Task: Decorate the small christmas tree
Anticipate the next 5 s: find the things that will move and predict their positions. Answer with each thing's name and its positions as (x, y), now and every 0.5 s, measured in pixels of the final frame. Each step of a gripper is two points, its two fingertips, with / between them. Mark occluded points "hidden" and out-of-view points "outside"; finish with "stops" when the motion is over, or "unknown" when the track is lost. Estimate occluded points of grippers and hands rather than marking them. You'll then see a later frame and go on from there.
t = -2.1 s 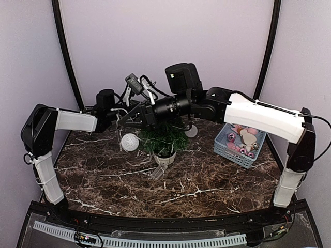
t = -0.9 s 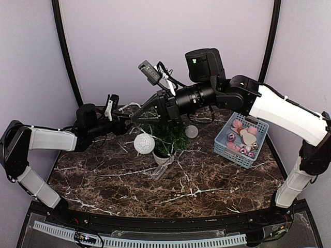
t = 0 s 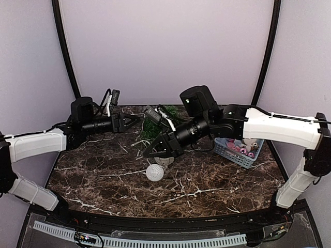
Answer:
string lights with white balls: (158, 156) (162, 156) (165, 157) (165, 156) (166, 155) (170, 151) (169, 147) (168, 139) (175, 134) (177, 139) (182, 136)
robot's left gripper: (134, 119)/(139, 119) (139, 107)/(145, 104) (140, 116)/(145, 114) (140, 113)/(145, 116) (143, 115)/(147, 117) (138, 113)/(145, 115) (136, 114)/(143, 117) (131, 111)/(140, 114) (127, 110)/(137, 114) (129, 111)/(138, 117) (139, 96)/(147, 104)
robot's right gripper: (145, 155)/(145, 155) (155, 153)/(155, 153) (160, 154)/(160, 154) (161, 154)/(161, 154) (162, 151)/(162, 151) (180, 123)/(180, 123) (164, 133)/(164, 133) (145, 111)/(145, 111) (174, 104)/(174, 104) (189, 116)/(189, 116) (199, 107)/(200, 107)

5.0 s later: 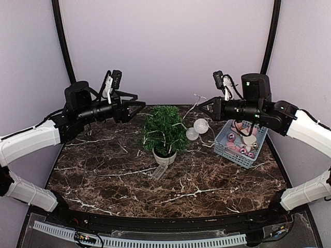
string lights with white balls: (182, 136) (182, 134) (181, 134) (181, 134) (181, 134) (180, 133) (179, 133) (180, 133) (182, 132) (188, 129) (183, 126)
robot's left gripper: (137, 98)/(145, 105) (175, 93)/(182, 101) (191, 100)/(196, 106) (194, 105)/(195, 105) (196, 101)/(196, 102) (196, 101)/(196, 101) (196, 101)/(196, 101) (196, 101)/(196, 101) (194, 99)/(195, 100) (189, 96)/(194, 99) (176, 86)/(186, 92)
robot's right gripper: (199, 107)/(200, 107) (198, 107)/(198, 107) (196, 103)/(196, 103) (196, 103)/(197, 103) (204, 127)/(214, 126) (212, 139)/(223, 142) (205, 146)/(214, 147) (201, 145)/(205, 146) (223, 108)/(223, 108) (221, 70)/(221, 70) (202, 51)/(202, 51)

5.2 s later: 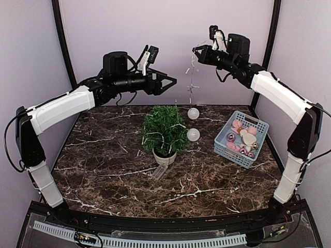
string lights with white balls: (180, 125) (175, 120) (174, 119) (172, 119) (170, 120) (166, 122) (165, 125) (165, 126) (167, 129) stops
robot's left gripper: (167, 77)/(176, 82) (171, 81)/(179, 85) (168, 84)/(178, 88) (171, 84)/(178, 87) (168, 81)/(168, 81) (149, 84)/(150, 84) (145, 92)/(145, 92) (139, 90)/(140, 90) (143, 103)/(146, 106) (132, 105)/(140, 112) (126, 110)/(136, 117)
robot's right gripper: (194, 50)/(194, 50) (183, 40)/(183, 40) (174, 40)/(174, 40) (167, 39)/(167, 39) (163, 48)/(163, 48) (156, 57)/(156, 57) (155, 70)/(156, 70) (166, 76)/(167, 75) (175, 80)/(175, 80) (177, 91)/(178, 91) (180, 100)/(180, 100)

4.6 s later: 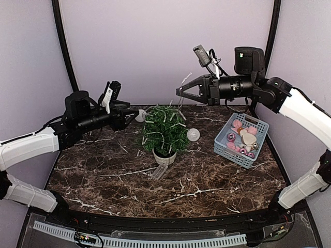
string lights with white balls: (167, 130) (166, 131) (164, 132) (160, 133) (160, 133) (160, 133) (161, 132) (161, 132) (161, 131) (158, 129) (161, 127)
robot's left gripper: (130, 105)/(138, 113) (126, 109)/(136, 116) (135, 108)/(146, 111) (127, 107)/(138, 113) (125, 125)/(136, 134) (128, 130)/(138, 138) (129, 129)/(136, 134) (128, 129)/(135, 133) (129, 130)/(136, 134) (129, 132)/(136, 136) (129, 132)/(136, 136)
robot's right gripper: (177, 93)/(177, 93) (182, 102)/(182, 102) (186, 103)/(186, 103) (179, 104)/(179, 104) (179, 104)/(179, 103) (179, 104)/(179, 104) (187, 108)/(187, 107) (201, 99)/(201, 99) (192, 96)/(192, 96) (172, 74)/(172, 74) (177, 60)/(177, 60)

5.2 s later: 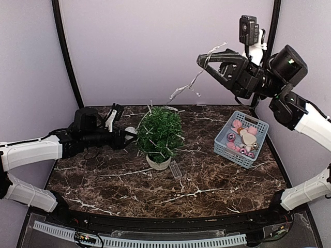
string lights with white balls: (163, 126) (164, 130) (166, 134) (166, 136) (166, 137) (165, 137) (164, 138) (163, 138) (161, 136) stops
robot's left gripper: (129, 133)/(136, 136) (129, 133)/(136, 137) (129, 133)/(136, 137) (129, 133)/(136, 137) (128, 133)/(135, 136) (128, 133)/(135, 136) (125, 130)/(137, 136) (120, 112)/(132, 120) (135, 103)/(149, 111) (132, 101)/(146, 108) (129, 102)/(143, 108)
robot's right gripper: (199, 60)/(198, 60) (205, 85)/(205, 85) (223, 102)/(223, 102) (220, 109)/(220, 109) (217, 120)/(217, 120) (217, 121)/(217, 121) (204, 128)/(204, 128) (201, 129)/(201, 129) (188, 114)/(188, 114) (174, 116)/(175, 116) (177, 115)/(182, 115)

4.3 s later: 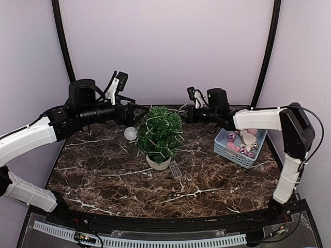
robot's left gripper: (134, 102)/(148, 109) (130, 103)/(143, 109) (128, 102)/(142, 108) (160, 84)/(172, 92) (189, 112)/(195, 115) (192, 111)/(196, 114) (193, 108)/(200, 112) (193, 103)/(199, 106) (194, 110)/(199, 113) (196, 113)/(198, 115) (197, 113)/(197, 113)
robot's right gripper: (177, 114)/(178, 114) (173, 116)/(177, 116) (189, 116)/(197, 115) (194, 115)/(194, 115) (196, 110)/(196, 110) (196, 110)/(197, 110) (197, 109)/(197, 109) (198, 108)/(198, 108) (198, 108)/(198, 108) (197, 108)/(197, 108) (197, 111)/(198, 111)

